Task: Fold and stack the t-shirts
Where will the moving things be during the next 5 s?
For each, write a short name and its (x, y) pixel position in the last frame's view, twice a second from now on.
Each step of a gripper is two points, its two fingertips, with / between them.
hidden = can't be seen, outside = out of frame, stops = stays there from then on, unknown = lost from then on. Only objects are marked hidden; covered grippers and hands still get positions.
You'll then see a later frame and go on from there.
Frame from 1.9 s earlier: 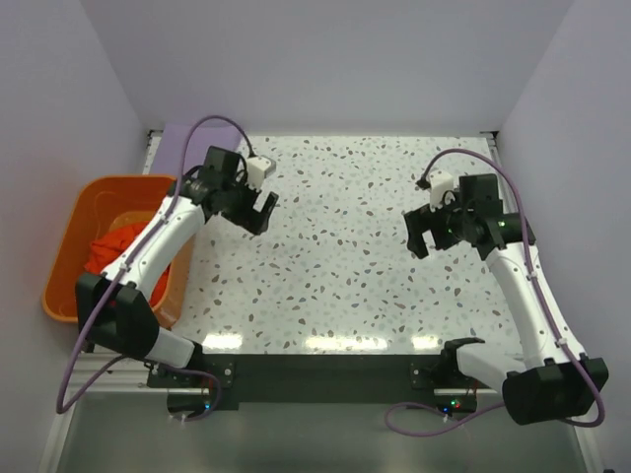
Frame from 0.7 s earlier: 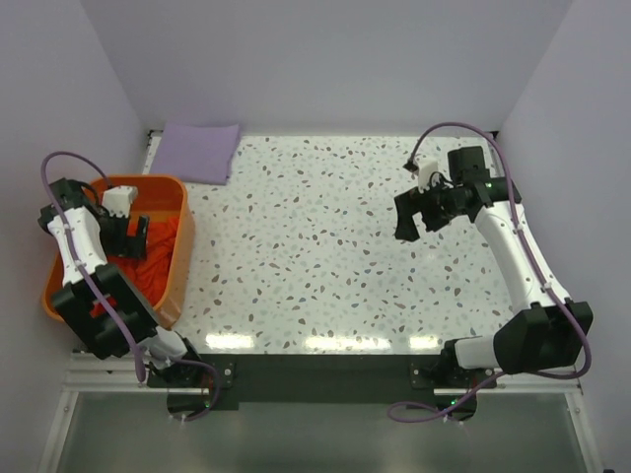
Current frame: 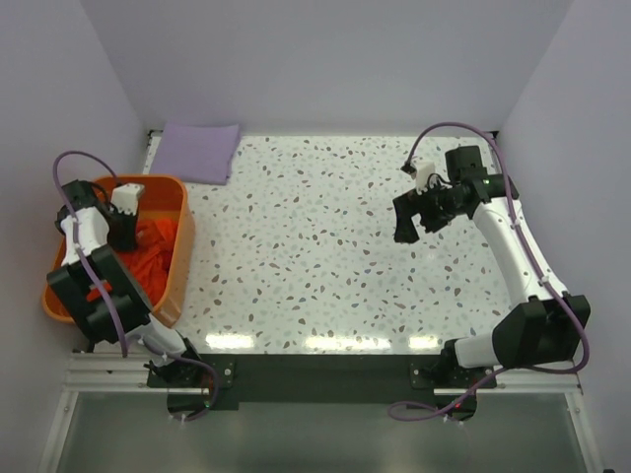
orange t-shirt: (133, 262) (111, 175) (168, 98) (267, 164) (367, 232) (377, 239) (378, 239) (377, 233) (357, 228) (348, 244) (344, 241)
robot's left gripper: (135, 248)/(135, 248) (78, 151)/(79, 151) (154, 35)/(154, 36) (277, 114)/(296, 123) (281, 188)/(299, 199) (323, 231)/(337, 237) (336, 234)/(342, 235) (332, 209)/(332, 209) (298, 195)/(298, 195) (264, 229)/(264, 229) (263, 216)/(263, 216)
robot's right gripper: (395, 238)/(420, 223) (394, 234)/(418, 219) (394, 230)/(418, 216) (416, 222)/(445, 212) (415, 244)/(441, 233) (414, 248)/(439, 239) (404, 219)/(428, 213) (407, 207)/(407, 207) (392, 281)/(405, 264) (413, 247)/(431, 235) (414, 244)/(429, 235)

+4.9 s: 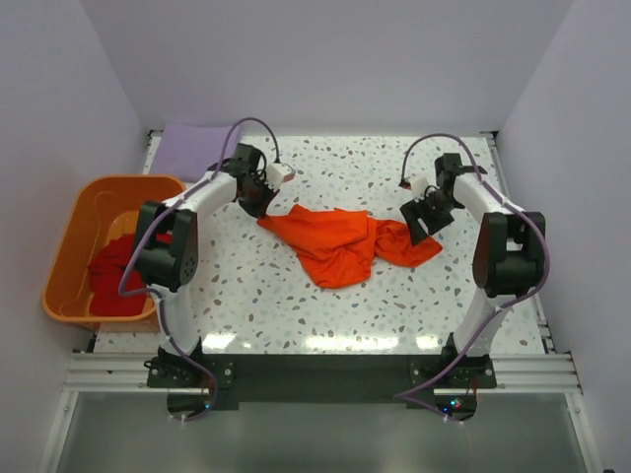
orange t-shirt: (344, 241) (344, 241) (329, 239) (329, 239) (330, 239) (333, 241) stops
robot's left gripper: (263, 216)/(263, 216) (261, 216)/(261, 216) (240, 217)/(240, 217) (251, 223)/(251, 223) (253, 221)/(253, 221) (241, 220)/(241, 220) (233, 239)/(238, 244) (313, 182)/(318, 194) (324, 195)/(327, 206) (328, 202)/(330, 210) (329, 207)/(329, 207)
robot's right gripper: (413, 243)/(429, 234) (431, 247)/(431, 247) (463, 215)/(463, 215) (386, 227)/(396, 216) (367, 242)/(373, 234) (412, 226)/(412, 226) (442, 272)/(447, 263) (435, 259)/(444, 246) (434, 258)/(447, 245) stops

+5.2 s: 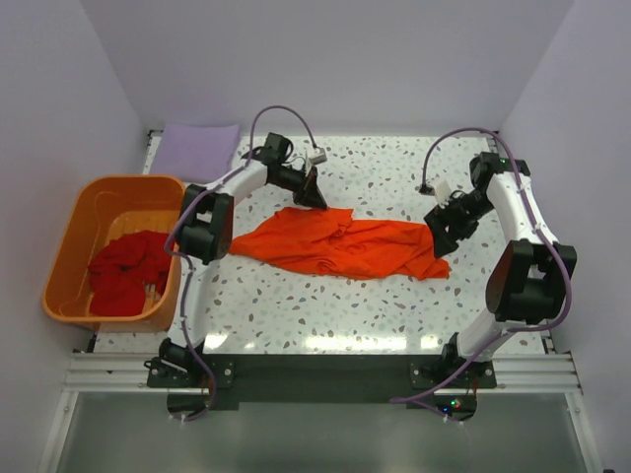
orange t-shirt: (335, 244) (321, 215) (328, 227) stops
robot's left gripper: (327, 207)/(327, 207) (253, 129)/(253, 129) (255, 155)/(255, 155) (258, 156)/(258, 156) stops
robot's right gripper: (435, 256)/(448, 242) (429, 245)/(441, 232) (415, 235)/(422, 229) (408, 232)/(418, 229) (406, 235)/(413, 234) (408, 234)/(411, 233) (410, 227)/(412, 227) (410, 226)/(414, 225) (410, 224)/(414, 223) (408, 230)/(412, 229) (409, 230)/(414, 228)

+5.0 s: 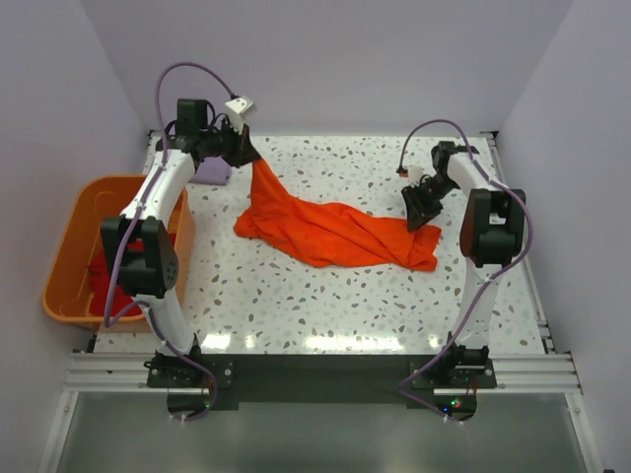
orange t-shirt: (328, 228) (328, 228) (337, 225) (332, 226) (331, 228) (332, 229) (332, 229) (332, 229) (332, 230) (332, 227) (330, 207)
robot's left gripper: (261, 157)/(261, 157) (261, 157)/(261, 157) (257, 158)/(257, 158) (256, 163)/(256, 163) (256, 168)/(256, 168) (256, 169)/(256, 169) (256, 170)/(256, 170) (256, 170)/(256, 170) (256, 171)/(256, 171) (256, 170)/(256, 170) (227, 122)/(227, 122)
robot's right gripper: (409, 230)/(414, 228) (411, 234)/(412, 234) (424, 214)/(425, 213) (427, 233)/(428, 232) (405, 262)/(411, 256) (406, 250)/(409, 247) (395, 265)/(399, 261) (395, 270)/(402, 263) (397, 275)/(403, 270) (401, 259)/(401, 259) (433, 202)/(433, 202)

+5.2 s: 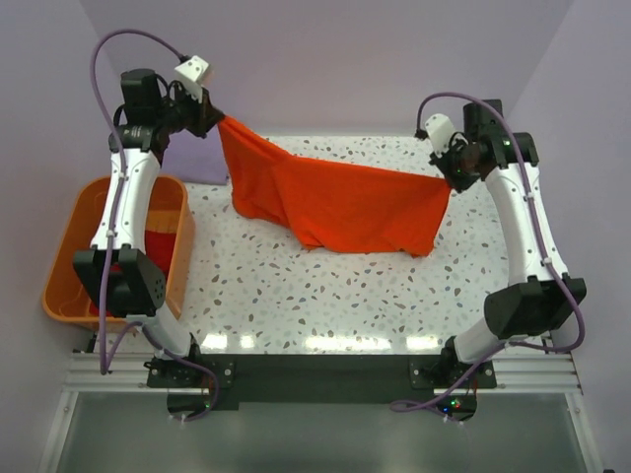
orange t-shirt: (329, 198) (335, 148) (337, 114) (353, 171) (352, 227) (351, 245) (349, 251) (348, 248) (348, 251) (347, 257) (346, 259)
robot's left gripper: (222, 113)/(222, 113) (217, 64)/(217, 64) (144, 32)/(144, 32) (74, 52)/(74, 52) (235, 119)/(235, 119) (280, 149)/(280, 149) (282, 131)/(285, 133) (260, 144)/(275, 155) (259, 229)/(266, 233) (240, 257)/(244, 260) (265, 160)/(273, 165)
robot's right gripper: (451, 182)/(451, 182) (490, 88)/(490, 88) (546, 49)/(546, 49) outside (471, 131)/(471, 131) (433, 177)/(433, 177) (434, 159)/(446, 150) (423, 178)/(441, 165) (427, 243)/(438, 234) (429, 290)/(437, 280) (407, 225)/(411, 221)

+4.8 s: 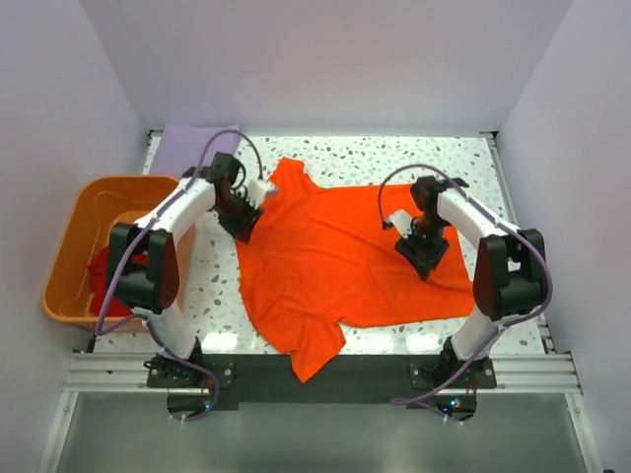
orange t-shirt: (346, 259) (346, 259) (346, 259) (346, 259) (346, 259) (346, 257) (346, 256) (348, 256) (346, 251) (343, 245) (343, 245)
robot's left gripper: (243, 237)/(249, 242) (289, 148)/(294, 151) (318, 164)/(321, 166) (305, 173)/(312, 177) (318, 173)/(319, 174) (330, 158)/(338, 166) (282, 139)/(293, 144) (272, 198)/(281, 201) (260, 178)/(269, 181) (257, 164)/(271, 173) (254, 272)/(261, 285)
robot's right gripper: (422, 279)/(430, 269) (395, 205)/(398, 203) (399, 209)/(401, 207) (399, 214)/(401, 213) (399, 214)/(401, 213) (399, 214)/(401, 213) (418, 198)/(421, 197) (435, 202)/(438, 201) (430, 195)/(436, 193) (425, 178)/(437, 172) (436, 276)/(444, 272)

